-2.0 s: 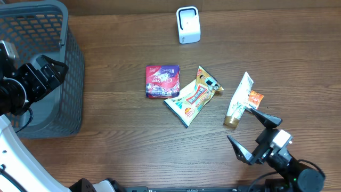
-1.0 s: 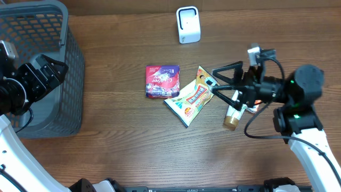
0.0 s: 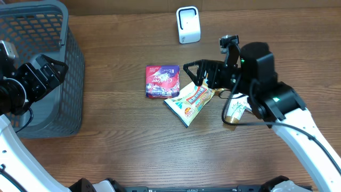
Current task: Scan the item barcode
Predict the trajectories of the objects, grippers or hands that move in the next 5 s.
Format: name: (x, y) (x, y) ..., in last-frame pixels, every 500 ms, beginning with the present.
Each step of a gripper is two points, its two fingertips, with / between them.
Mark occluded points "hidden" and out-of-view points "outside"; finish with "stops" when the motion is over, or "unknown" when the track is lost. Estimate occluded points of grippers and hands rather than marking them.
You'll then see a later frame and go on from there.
pink and purple liner pack: (163, 81) (163, 81) (163, 80) (165, 79) (165, 79) (165, 78) (188, 67) (215, 56) (202, 74) (174, 93) (164, 100)
yellow snack bag: (193, 97) (193, 97) (197, 98) (213, 98) stops
small orange and white packet: (254, 101) hidden hidden (259, 105) (259, 105) (259, 105) (259, 105) hidden (259, 105) stops
robot's right gripper: (184, 67)/(204, 68) (175, 70)/(192, 74) (178, 83)/(193, 87) (204, 78)/(221, 85) (175, 64)/(196, 64) (176, 78)/(181, 78) (200, 70)/(200, 70) (227, 65)/(227, 65) (198, 82)/(200, 81) (142, 110)/(162, 95) (176, 68)/(201, 63)

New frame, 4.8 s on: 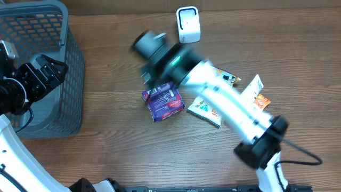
pink and purple liner pack: (164, 100) (164, 100) (163, 98) (170, 88) (181, 75) (181, 77) (181, 78) (181, 79) (182, 78) (183, 77) (173, 76)
robot's right gripper: (155, 76)/(183, 66) (179, 81)/(188, 80) (171, 96)/(179, 96) (179, 86)/(182, 87) (183, 64)/(198, 69) (169, 73)/(178, 73) (165, 80)/(181, 76) (160, 78)/(176, 70) (161, 86)/(175, 78) (172, 83)/(177, 80) (171, 82)/(171, 82)

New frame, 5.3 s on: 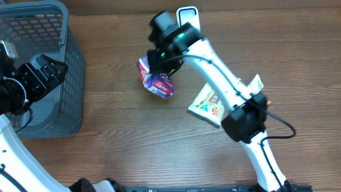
pink and purple liner pack: (156, 77) (159, 93) (183, 85) (183, 85) (182, 84) (186, 38) (191, 9) (191, 11) (259, 8) hidden hidden
robot's right gripper: (152, 71)/(152, 71) (160, 86)/(161, 86) (203, 64)/(221, 68) (185, 78)/(202, 73) (191, 82)/(191, 81) (191, 40)/(192, 40) (206, 5)/(206, 6) (199, 16)/(200, 17) (253, 3)/(253, 3) outside outside

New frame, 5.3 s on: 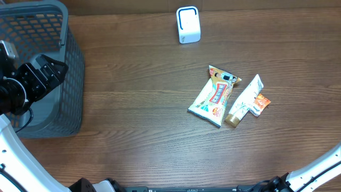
yellow snack bag: (214, 97) (214, 97) (214, 97) (215, 96) (215, 95) (201, 87) (187, 91) (183, 97) stops
robot's left gripper: (40, 90)/(65, 68) (40, 90)/(65, 68) (40, 90)/(65, 68) (40, 90)/(65, 68) (40, 90)/(65, 68) (40, 90)/(65, 68) (40, 90)/(65, 68) (40, 90)/(65, 68) (40, 90)/(65, 68) (98, 80)/(120, 71) (155, 89)/(177, 91)
robot's right gripper: outside outside (236, 50)/(256, 60) (214, 83)/(239, 86) (218, 82)/(229, 84) (211, 73)/(212, 73) (197, 80)/(197, 80) (185, 87)/(199, 88) (226, 36)/(251, 43) (251, 31)/(276, 41) (252, 31)/(277, 41)

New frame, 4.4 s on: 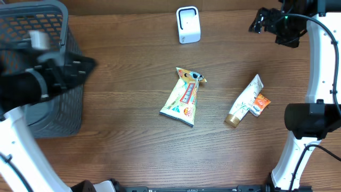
yellow snack bag: (184, 97) (184, 97) (184, 97) (185, 96) (190, 95) (193, 94) (193, 94) (189, 94) (185, 92) (186, 92) (167, 91)
robot's left gripper: (74, 77)/(96, 64) (148, 89)/(171, 91) (149, 109)/(172, 107) (164, 110)/(183, 105) (175, 102)/(179, 101) (174, 103)/(182, 100) (173, 105)/(189, 96) (172, 105)/(189, 97) (175, 106)/(190, 96) (182, 105)/(182, 105) (166, 98)/(166, 98)
robot's right gripper: (249, 31)/(275, 41) (252, 31)/(277, 41) (252, 31)/(277, 41) (252, 31)/(277, 41) (252, 31)/(277, 41) (242, 33)/(266, 46) (224, 69)/(224, 69) (202, 98)/(202, 98) (193, 95)/(193, 95) (192, 95)/(192, 95) (215, 78)/(215, 78)

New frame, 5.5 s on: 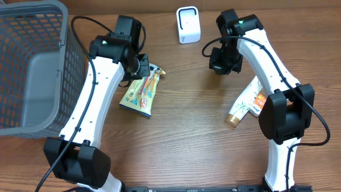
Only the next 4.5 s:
yellow snack bag: (143, 89) (143, 89) (143, 88) (144, 88) (162, 86) (204, 82) (224, 83) (212, 92) (200, 102) (201, 101)
robot's left gripper: (139, 74)/(139, 74) (117, 77)/(125, 74) (129, 97)/(131, 96) (132, 102)/(133, 101) (131, 108)/(131, 108) (134, 93)/(134, 93) (134, 93)/(135, 92) (133, 94)/(137, 92) (132, 94)/(139, 91) (114, 97)/(129, 88)
robot's right gripper: (217, 74)/(217, 74) (181, 59)/(203, 66) (151, 70)/(170, 77) (141, 73)/(160, 80) (165, 78)/(166, 78) (226, 56)/(226, 56) (229, 66)/(229, 66) (182, 90)/(192, 89) (179, 83)/(203, 80) (172, 93)/(194, 86)

